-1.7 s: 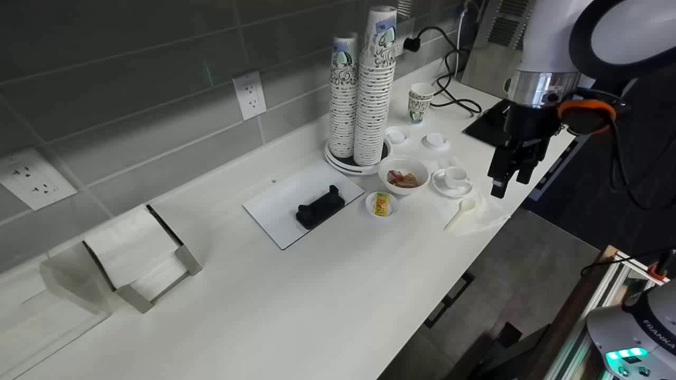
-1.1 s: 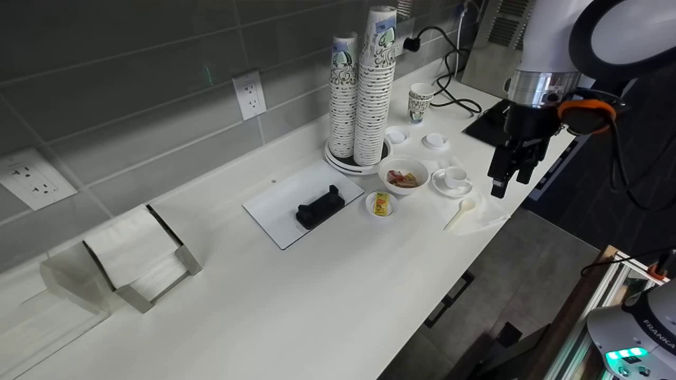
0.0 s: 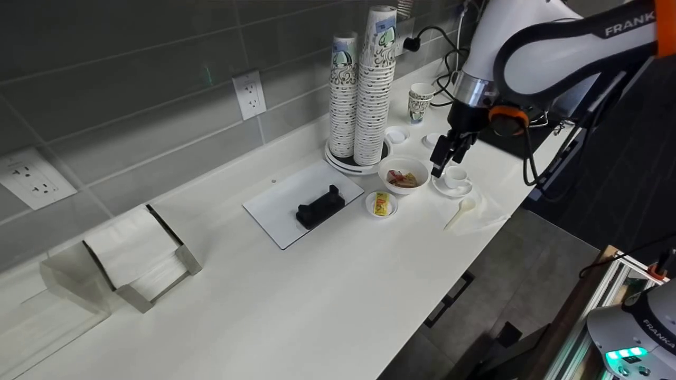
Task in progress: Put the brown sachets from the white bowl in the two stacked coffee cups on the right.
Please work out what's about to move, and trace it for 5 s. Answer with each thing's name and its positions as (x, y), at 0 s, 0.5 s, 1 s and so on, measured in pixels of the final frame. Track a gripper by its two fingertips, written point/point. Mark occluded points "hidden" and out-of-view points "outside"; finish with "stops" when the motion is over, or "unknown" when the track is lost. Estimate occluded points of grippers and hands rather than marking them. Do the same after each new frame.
reddish-brown sachet: (396, 176) (396, 176) (396, 176) (396, 176) (396, 176) (396, 176) (396, 176) (395, 175) (393, 172) (401, 148) (421, 114)
gripper: (457, 161)/(438, 174) (435, 158)/(420, 175) (423, 158)/(410, 177) (417, 165)/(408, 180) (413, 170)/(405, 182) (408, 171)/(401, 183) (405, 171)/(398, 183) (399, 177)/(398, 178) (398, 172)/(398, 173) (405, 151)/(404, 152) (428, 115)/(428, 115)

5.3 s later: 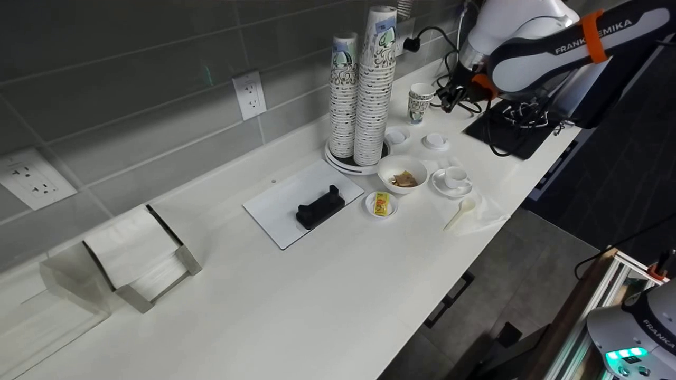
reddish-brown sachet: (438, 103) (437, 92) (435, 86) (435, 81) (431, 81) (426, 84) hidden hidden hidden hidden hidden
gripper: (447, 109)/(447, 109) (447, 95)/(446, 95) (439, 85)/(438, 86) (439, 83)/(438, 83) (436, 71)/(436, 71) (430, 80)/(426, 81) (438, 74)/(421, 79) (451, 77)/(426, 86) (455, 101)/(432, 113) (439, 128)/(421, 140) (438, 133)/(421, 144)

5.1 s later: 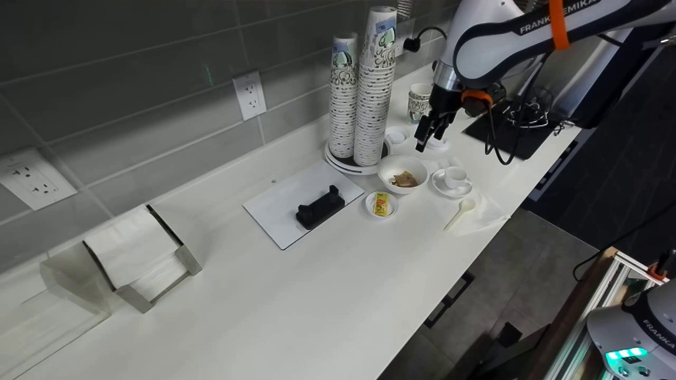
brown sachet: (406, 180) (406, 180) (406, 180) (404, 181) (401, 181) (399, 170) (408, 133) (426, 102) (440, 77) (427, 79) (424, 80)
gripper: (437, 137)/(420, 149) (424, 163)/(408, 175) (414, 171)/(400, 182) (403, 176)/(395, 184) (397, 180)/(394, 182) (396, 171)/(394, 172) (403, 131)/(401, 132) (437, 82)/(435, 83) (436, 72)/(434, 73) (424, 74)/(421, 75) (424, 74)/(418, 77)

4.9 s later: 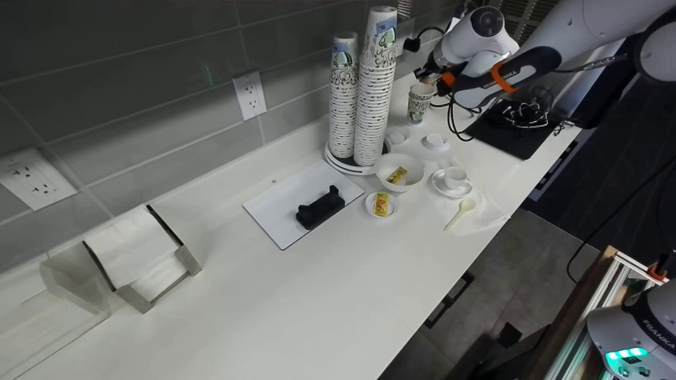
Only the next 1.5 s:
gripper: (423, 74)/(419, 76) (425, 78)/(409, 85) (445, 77)/(421, 86) (489, 102)/(467, 118)

